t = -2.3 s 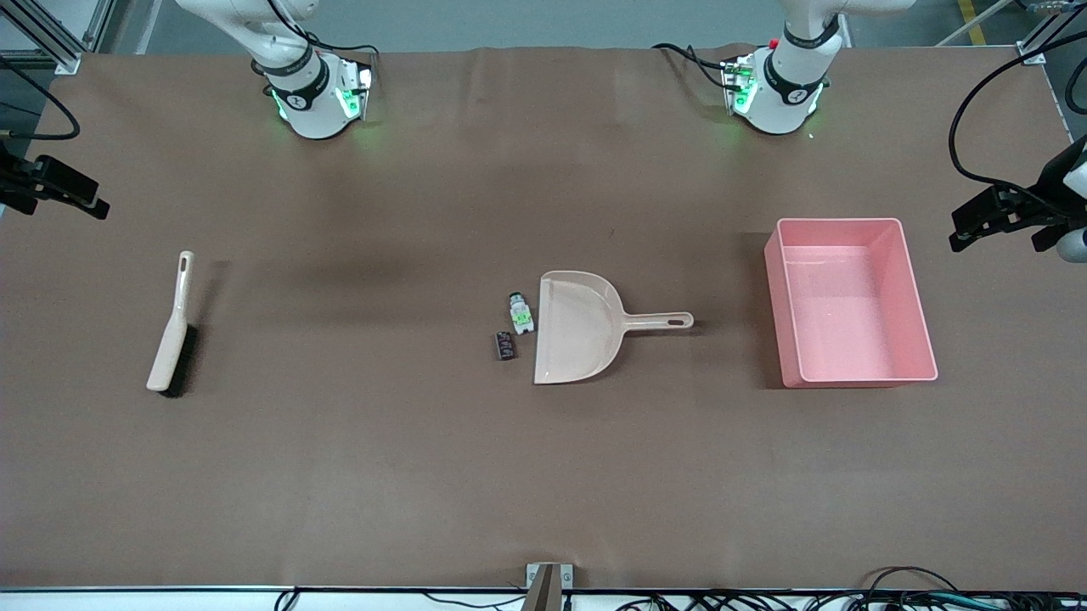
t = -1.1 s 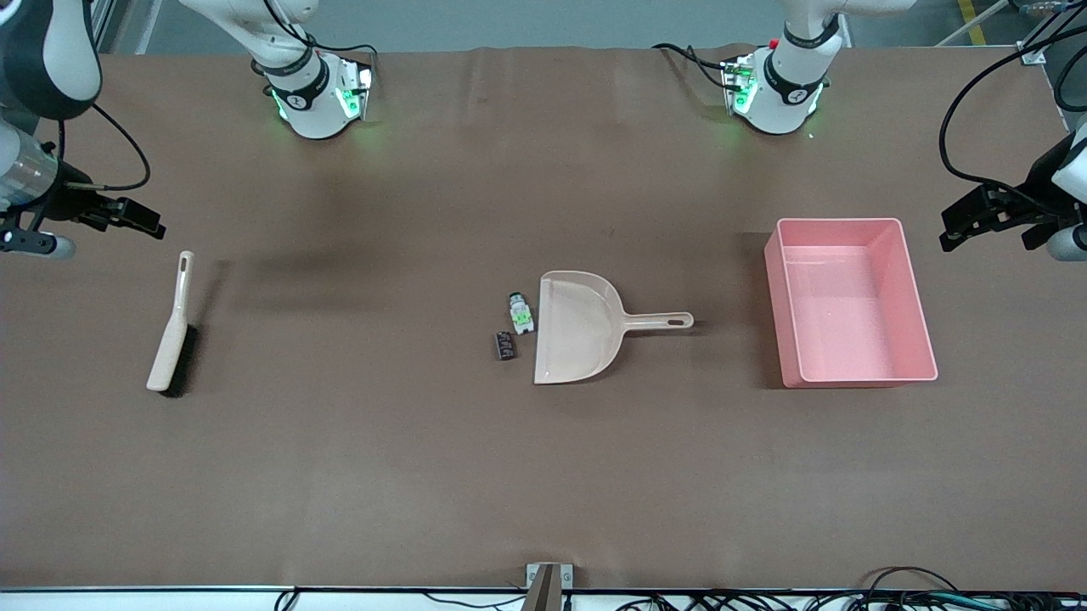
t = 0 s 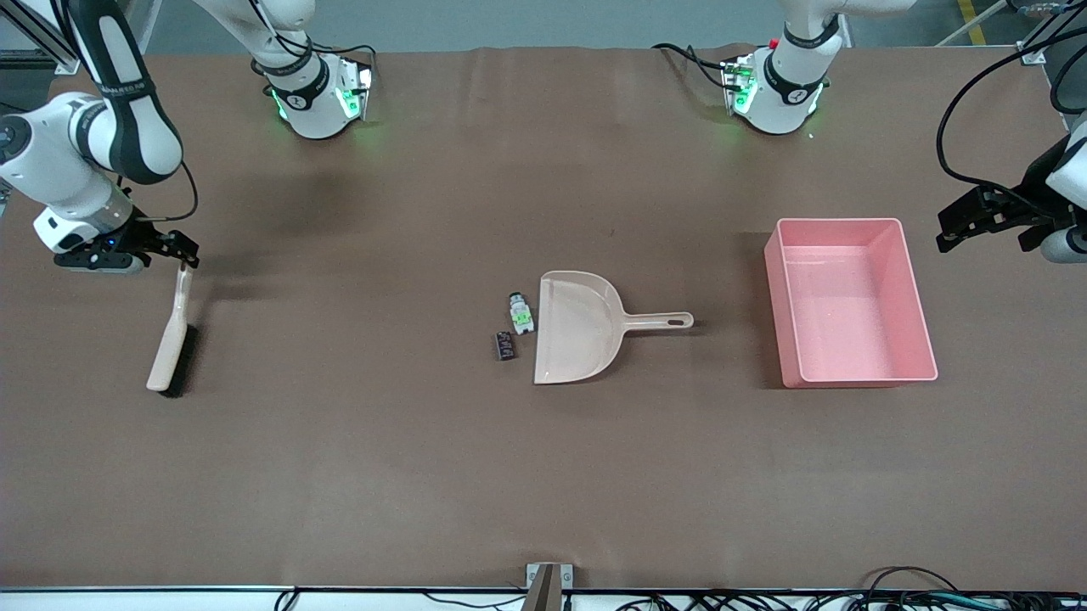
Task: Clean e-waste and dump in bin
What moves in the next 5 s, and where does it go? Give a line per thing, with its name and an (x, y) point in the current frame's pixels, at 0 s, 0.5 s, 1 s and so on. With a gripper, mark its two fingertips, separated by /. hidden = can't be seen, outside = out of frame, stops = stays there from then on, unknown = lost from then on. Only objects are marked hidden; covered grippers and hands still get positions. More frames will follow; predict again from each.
robot's left gripper: (941, 247)/(1016, 246) (942, 247)/(1017, 246) (939, 247)/(1014, 246) (937, 247)/(1012, 246) (867, 233)/(933, 218) (740, 279)/(783, 243) (688, 342)/(703, 293) (672, 353)/(676, 305) (662, 346)/(663, 300) (661, 342)/(660, 303) (657, 330)/(657, 313)
robot's right gripper: (149, 263)/(194, 264) (160, 278)/(198, 279) (164, 282)/(196, 283) (162, 281)/(197, 282) (148, 278)/(192, 279) (90, 265)/(142, 268) (71, 257)/(126, 261) (91, 285)/(141, 286) (129, 281)/(174, 280) (158, 280)/(200, 280) (164, 290)/(205, 291)

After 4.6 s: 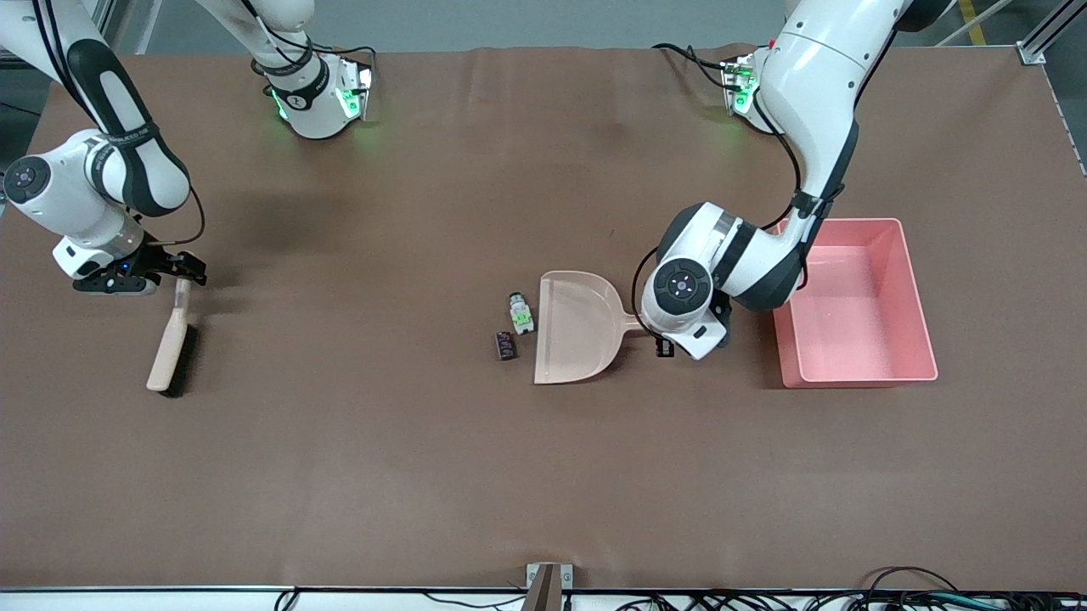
hand brush with black bristles: (173, 331) (173, 331) (176, 332) (179, 335) (206, 335) (248, 333) (311, 324) (382, 312) (433, 307) (469, 300) (515, 290)
small black electronic part: (504, 346) (504, 346) (504, 346) (504, 346) (504, 346) (504, 346) (504, 346) (504, 346) (504, 346) (504, 346) (527, 346)
robot's right gripper: (159, 281)/(201, 281) (164, 291)/(205, 293) (177, 296)/(196, 297) (180, 298)/(192, 298) (192, 301)/(204, 300) (227, 293)/(238, 292) (308, 290)/(320, 289) (385, 272)/(397, 273) (428, 271)/(440, 271) (471, 263)/(483, 264) (514, 250)/(526, 251)

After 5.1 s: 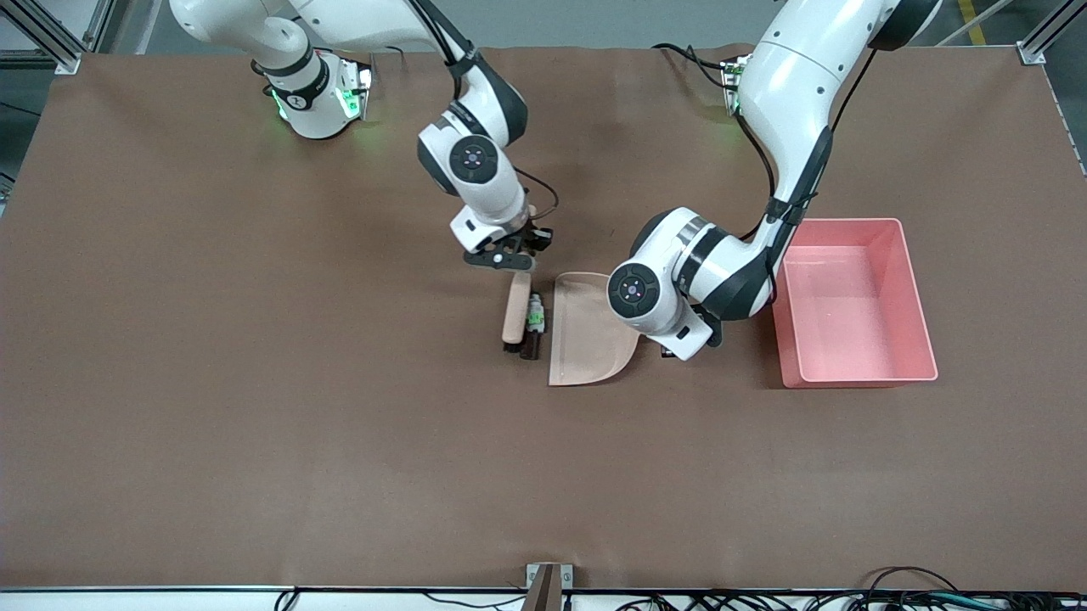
hand brush with black bristles: (520, 289) (579, 290) (574, 295) (455, 315) (254, 335) (233, 323) (246, 326) (258, 329) stops
beige dustpan: (605, 328) (605, 328) (607, 330) (616, 339) (636, 335) (716, 338) (801, 325) (876, 312) (889, 300) (894, 292) (900, 298)
white, green and orange electronic part: (535, 312) (598, 322) (621, 327) (628, 330) (649, 326) (729, 328) (813, 316) (888, 304) (891, 296) (819, 316) (819, 317)
small black electronic part: (530, 346) (592, 356) (612, 360) (620, 365) (639, 364) (720, 366) (803, 353) (872, 339) (849, 324) hidden hidden
robot's left gripper: (676, 332)/(675, 316) (676, 332)/(675, 316) (676, 333)/(675, 317) (687, 338)/(685, 322) (716, 336)/(714, 317) (808, 340)/(806, 321) (907, 330)/(904, 311) (983, 309)/(980, 290) (988, 301)/(986, 283) (991, 290)/(990, 271) (1004, 282)/(1001, 262)
robot's right gripper: (520, 250)/(532, 251) (592, 256)/(604, 256) (592, 247)/(605, 247) (459, 275)/(473, 277) (248, 285)/(264, 286) (238, 284)/(251, 286) (260, 291)/(272, 293) (255, 296)/(277, 298) (226, 301)/(270, 307) (148, 260)/(204, 267) (26, 198)/(99, 207)

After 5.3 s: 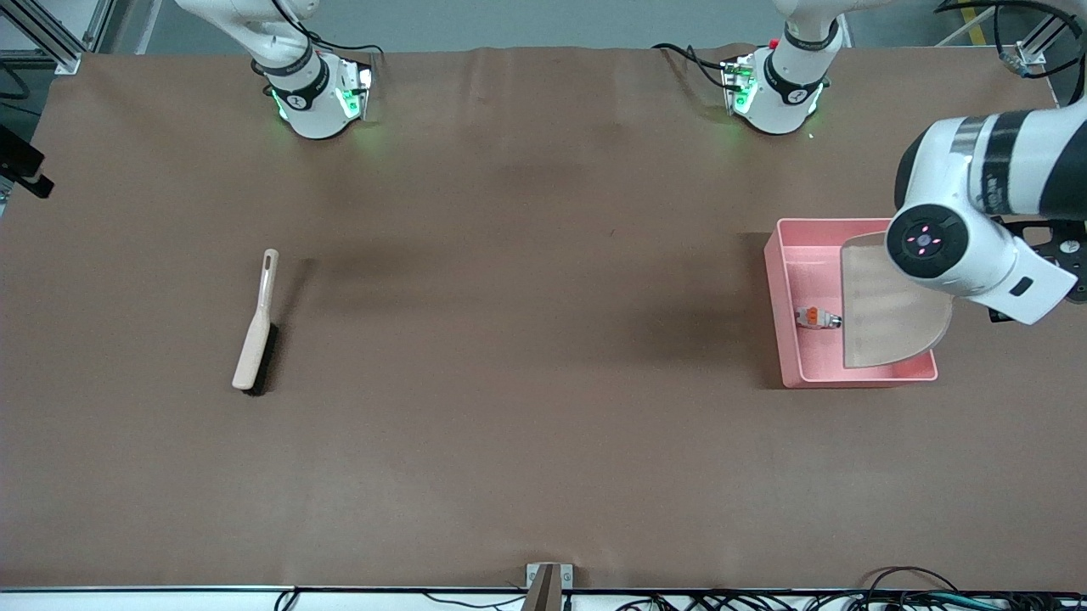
beige dustpan: (904, 300) (806, 315) (708, 330) (624, 342) (613, 341) stops
robot's left gripper: (1012, 287)/(1008, 265) (877, 288)/(876, 268) (741, 331)/(738, 313) (699, 339)/(696, 322) (678, 339)/(677, 322) (682, 359)/(678, 322) (766, 373)/(763, 318) (868, 342)/(892, 290) (911, 304)/(964, 271) (928, 261)/(994, 247) (932, 233)/(1004, 233)
robot's right gripper: outside/(47, 192) outside/(50, 181) outside/(61, 179) outside/(70, 180) (6, 187)/(81, 192) (15, 195)/(88, 201) (28, 225)/(100, 229) (9, 264)/(84, 268) (27, 264)/(101, 266) (56, 255)/(124, 255) (57, 249)/(124, 249)

